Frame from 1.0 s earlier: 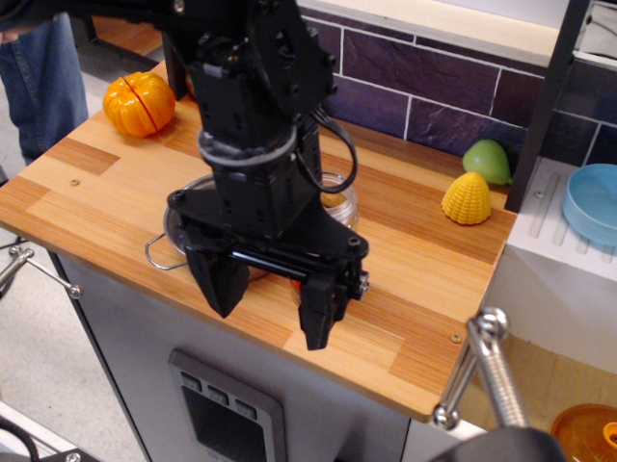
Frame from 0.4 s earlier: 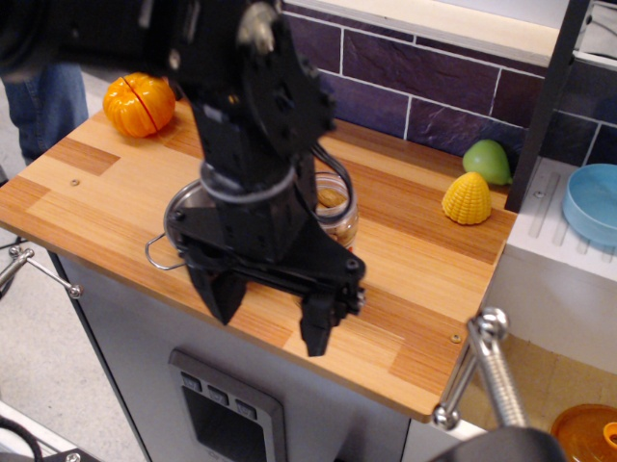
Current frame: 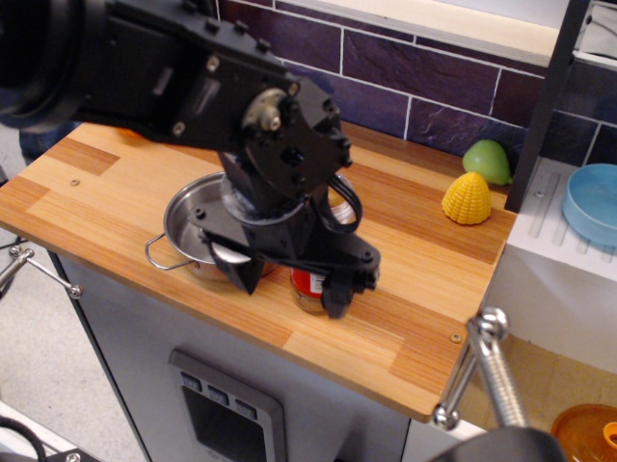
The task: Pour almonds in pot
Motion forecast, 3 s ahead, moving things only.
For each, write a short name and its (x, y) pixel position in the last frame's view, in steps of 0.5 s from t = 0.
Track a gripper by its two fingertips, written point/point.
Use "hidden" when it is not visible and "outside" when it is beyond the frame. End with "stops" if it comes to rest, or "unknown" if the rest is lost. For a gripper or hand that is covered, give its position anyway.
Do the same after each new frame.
almond jar with red label: (321, 246) (321, 246) (321, 246) (320, 229) (278, 214) (264, 205) (227, 180)
steel pot: (223, 228) (223, 228) (223, 228) (220, 227) (207, 221) (202, 217) (200, 215)
black robot gripper: (249, 293)/(335, 317) (264, 260)/(347, 285) (280, 228)/(360, 255) (285, 211)/(355, 228) (236, 212)/(316, 220) (217, 212)/(297, 189) (181, 200)/(255, 150)

